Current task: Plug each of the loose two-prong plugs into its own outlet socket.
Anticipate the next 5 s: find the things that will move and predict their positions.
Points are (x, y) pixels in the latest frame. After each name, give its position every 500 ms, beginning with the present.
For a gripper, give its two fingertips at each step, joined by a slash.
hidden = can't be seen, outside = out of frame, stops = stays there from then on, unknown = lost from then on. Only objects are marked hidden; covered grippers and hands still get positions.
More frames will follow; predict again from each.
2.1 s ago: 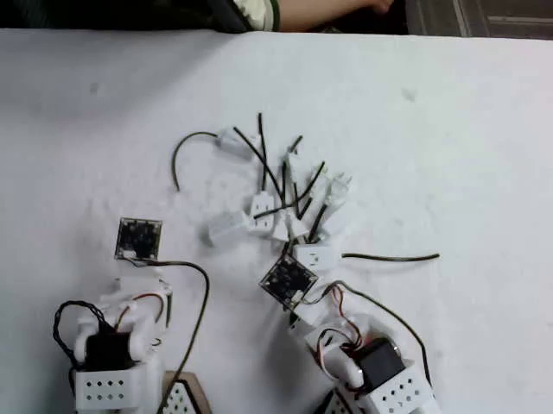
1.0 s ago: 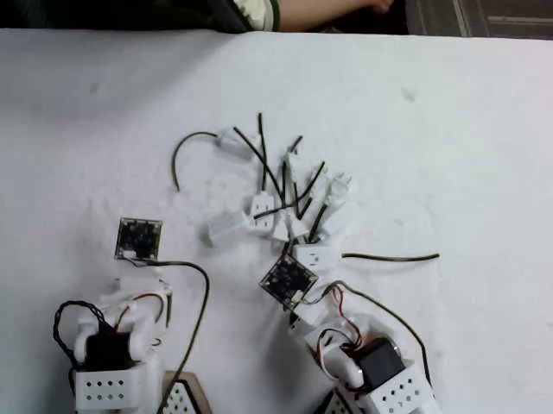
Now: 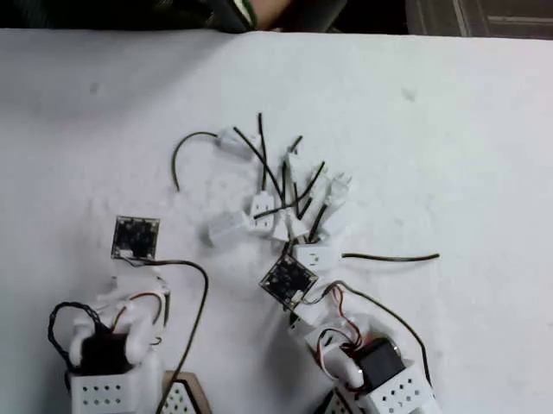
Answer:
white outlet socket with black cord: (317, 257) (317, 257) (317, 257) (317, 257) (317, 257) (317, 257) (317, 257) (317, 259) (324, 266) (333, 282) (333, 282)
white two-prong plug with black cord: (296, 226) (296, 226) (296, 226) (296, 226) (296, 226) (296, 226) (296, 226) hidden hidden hidden (332, 240)
white two-prong plug with black cord: (295, 166) (295, 166) (295, 166) (295, 166) (295, 166) (295, 166) (295, 166) hidden hidden hidden (307, 170)
left gripper: (143, 274)/(150, 274) (126, 231)/(133, 230) (130, 234)/(137, 234) (112, 239)/(119, 238) stops
right gripper: (292, 312)/(298, 307) (292, 312)/(298, 307) (295, 306)/(301, 301) (308, 278)/(315, 273) (320, 240)/(330, 236) (306, 214)/(325, 208) (288, 198)/(314, 191) (273, 216)/(299, 206) (276, 236)/(298, 226) (291, 235)/(308, 226) (313, 207)/(333, 201)

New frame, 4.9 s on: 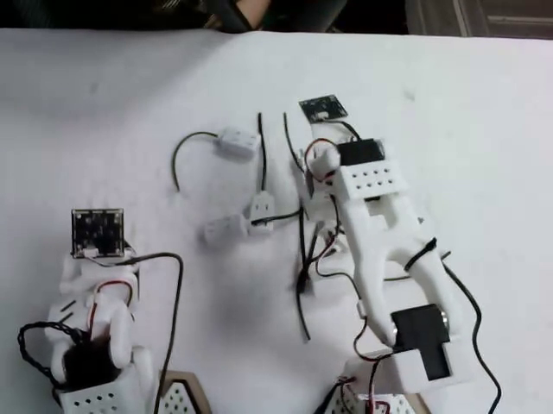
white two-prong plug with black cord: hidden hidden hidden hidden hidden (372, 179) hidden hidden hidden (381, 236) hidden
white outlet socket with black cord: (333, 282) (333, 282) (333, 285) (333, 291) stops
left gripper: (115, 238)/(122, 237) (115, 238)/(122, 237) (115, 238)/(122, 237) (115, 238)/(122, 237) (115, 238)/(122, 237) (115, 238)/(122, 237) (115, 238)/(122, 237) (115, 238)/(122, 237) (115, 238)/(122, 237) (127, 233)/(134, 233) (123, 206)/(130, 204)
right gripper: (313, 204)/(332, 198) (315, 220)/(336, 214) (316, 230)/(335, 224) (315, 236)/(332, 230) (330, 223)/(344, 218) (367, 182)/(380, 180) (392, 212)/(405, 213) (396, 231)/(409, 233) (390, 236)/(403, 238) (375, 238)/(389, 238) (340, 228)/(353, 223)

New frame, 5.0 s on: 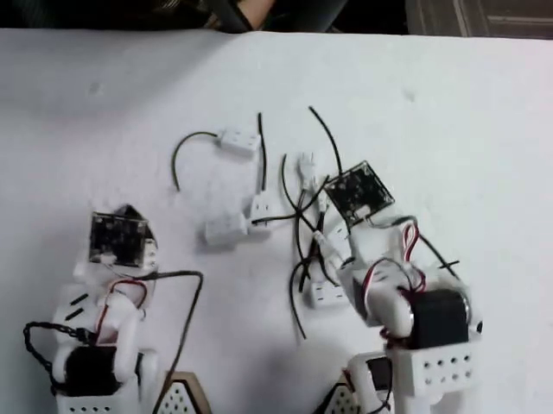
white two-prong plug with black cord: hidden (366, 247) (398, 246) hidden hidden hidden hidden hidden (412, 254) (396, 253) (396, 253)
white outlet socket with black cord: (334, 294) (334, 294) (334, 294) (334, 294) (334, 294) (331, 292) (302, 275) (235, 239) (206, 263) (200, 289) (212, 267)
left gripper: (123, 206)/(130, 204) (136, 222)/(164, 234) (197, 234)/(229, 268) (258, 248)/(280, 290) (295, 265)/(308, 303) (316, 276)/(323, 308) (287, 263)/(296, 291) (219, 233)/(235, 259) (190, 254)/(206, 280) (186, 280)/(200, 305) (199, 261)/(215, 287)
right gripper: (340, 228)/(353, 223) (353, 246)/(368, 243) (389, 252)/(405, 250) (415, 251)/(430, 252) (422, 253)/(437, 255) (426, 254)/(441, 256) (426, 253)/(441, 256) (424, 253)/(439, 255) (403, 258)/(418, 258) (386, 257)/(402, 255) (386, 257)/(402, 255)

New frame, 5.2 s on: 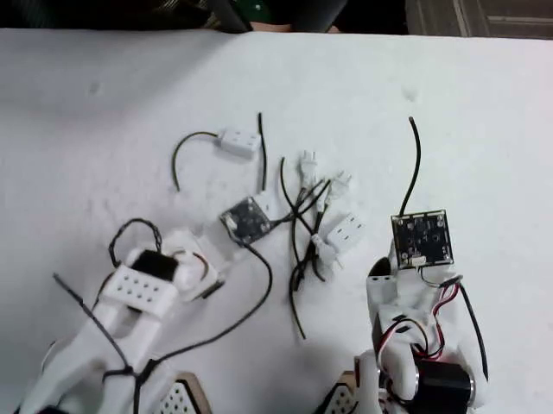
white two-prong plug with black cord: (396, 253) (396, 253) (394, 253) (384, 254) (375, 254) (366, 254) (336, 261) (293, 271) (251, 282) (240, 287) (241, 293)
white outlet socket with black cord: (216, 259) (209, 236) (216, 257) (216, 256) (216, 249) (215, 243) stops
left gripper: (204, 254)/(220, 279) (197, 229)/(214, 252) (202, 249)/(219, 272) (201, 248)/(220, 271) (199, 239)/(222, 265) (196, 231)/(224, 259) (185, 222)/(222, 248) (169, 213)/(218, 233) (165, 210)/(222, 231) (179, 223)/(235, 251) (184, 231)/(237, 269)
right gripper: (386, 257)/(402, 255) (386, 257)/(402, 255) (384, 257)/(400, 255) (376, 256)/(392, 253) (366, 255)/(383, 252) (356, 254)/(374, 251) (325, 260)/(343, 255) (281, 271)/(299, 263) (239, 283)/(256, 270) (226, 289)/(243, 274) (224, 296)/(243, 281)

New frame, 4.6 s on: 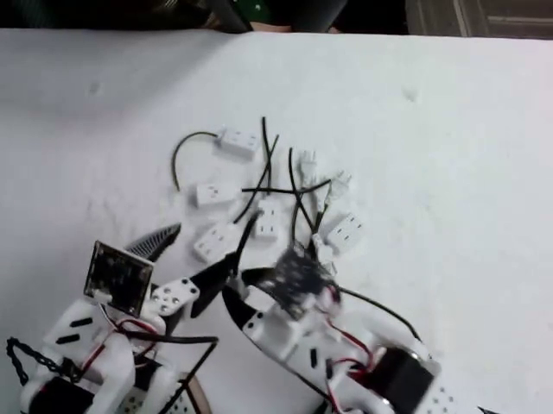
white two-prong plug with black cord: (239, 287) (241, 295) (243, 291) (235, 274) hidden hidden hidden hidden hidden hidden hidden
white outlet socket with black cord: (216, 241) (216, 241) (216, 241) (216, 241) (216, 241) (216, 241) (215, 241) (212, 241) (211, 240) (211, 239) (204, 236)
left gripper: (180, 224)/(237, 254) (185, 233)/(238, 273) (162, 223)/(218, 254) (60, 224)/(120, 210) (65, 233)/(122, 222) (69, 240)/(124, 232) (69, 240)/(124, 232) (69, 240)/(124, 232) (71, 240)/(126, 232) stops
right gripper: (225, 290)/(242, 274) (224, 298)/(243, 282) (222, 283)/(241, 272) (215, 267)/(233, 258) (202, 252)/(218, 241) (192, 239)/(206, 227) (192, 240)/(206, 227) (192, 246)/(207, 233) (193, 245)/(207, 232) (193, 244)/(208, 231) (191, 244)/(211, 226)

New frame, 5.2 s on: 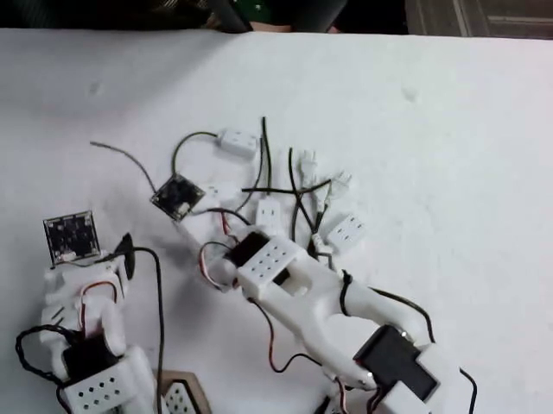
white two-prong plug with black cord: hidden hidden (156, 200) (152, 193) hidden hidden hidden hidden hidden hidden (301, 123)
white outlet socket with black cord: (197, 235) (190, 231) hidden hidden hidden hidden (311, 116) (313, 136) (314, 138) hidden hidden
right gripper: (188, 245)/(213, 221) (177, 251)/(245, 214) (186, 250)/(212, 211) (182, 240)/(201, 212) (218, 207)/(234, 181) (265, 169)/(279, 142) (311, 131)/(323, 103) (309, 151)/(327, 123) (305, 165)/(334, 144) (301, 184)/(332, 173) (299, 194)/(327, 186)

